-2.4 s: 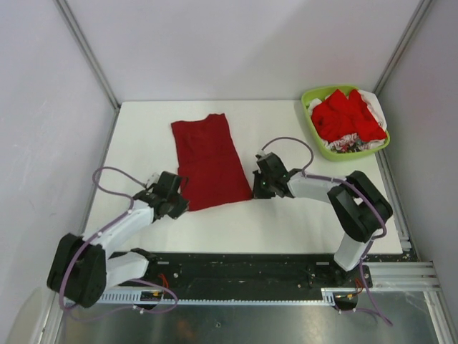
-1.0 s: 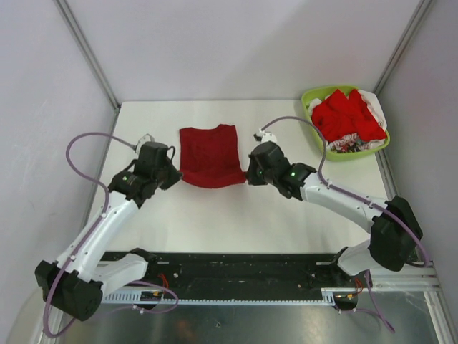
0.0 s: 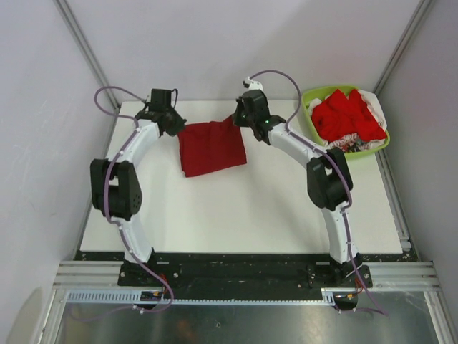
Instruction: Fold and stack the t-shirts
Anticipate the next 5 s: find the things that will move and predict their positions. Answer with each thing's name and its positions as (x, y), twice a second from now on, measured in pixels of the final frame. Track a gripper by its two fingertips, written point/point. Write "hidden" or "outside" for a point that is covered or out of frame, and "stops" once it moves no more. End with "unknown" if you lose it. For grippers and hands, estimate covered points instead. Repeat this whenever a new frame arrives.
robot's left gripper: (184, 127)/(184, 127) (181, 132)/(181, 132) (178, 128)/(178, 128) (169, 132)/(173, 127) (209, 148)/(210, 148) (200, 155)/(202, 154) (195, 154)/(197, 152) (206, 151)/(210, 148) (209, 146)/(222, 140) (206, 147)/(221, 143) (174, 145)/(183, 140)
robot's right gripper: (235, 117)/(235, 117) (235, 118)/(235, 118) (228, 111)/(239, 112) (234, 129)/(239, 129) (238, 142)/(242, 143) (239, 141)/(244, 142) (224, 150)/(228, 150) (230, 155)/(235, 155) (258, 129)/(267, 132) (265, 141)/(274, 143) (267, 143)/(275, 146)

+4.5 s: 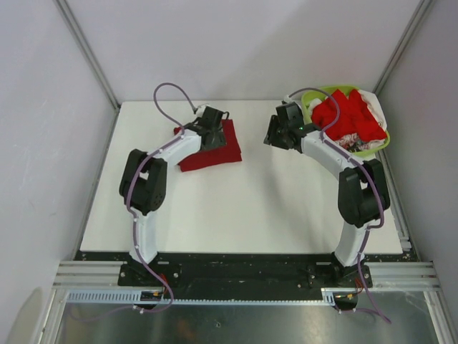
dark red t-shirt: (208, 145) (208, 145) (208, 145) (208, 145) (207, 145) (200, 142) (188, 137) (170, 131) (161, 129) stops
robot's left gripper: (204, 147)/(219, 143) (173, 146)/(182, 140) (178, 151)/(186, 146) (174, 152)/(184, 148) (177, 152)/(183, 149) (179, 146)/(179, 146) (162, 134)/(162, 134) (144, 130)/(144, 130) (137, 128)/(137, 128) (127, 131)/(141, 123) (128, 127)/(146, 116)

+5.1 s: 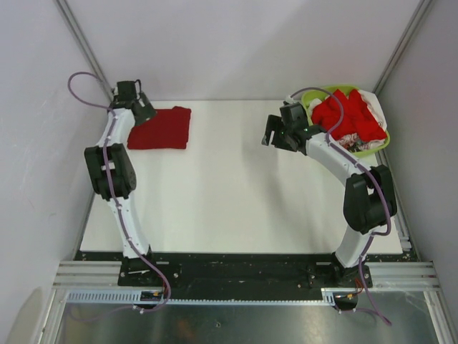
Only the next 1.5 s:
robot's left gripper: (134, 128)/(152, 117) (193, 155)/(214, 151) (208, 163)/(231, 164) (205, 162)/(228, 163)
robot's right gripper: (264, 142)/(282, 146) (274, 142)/(294, 148) (283, 152)/(303, 159) (284, 152)/(304, 160)

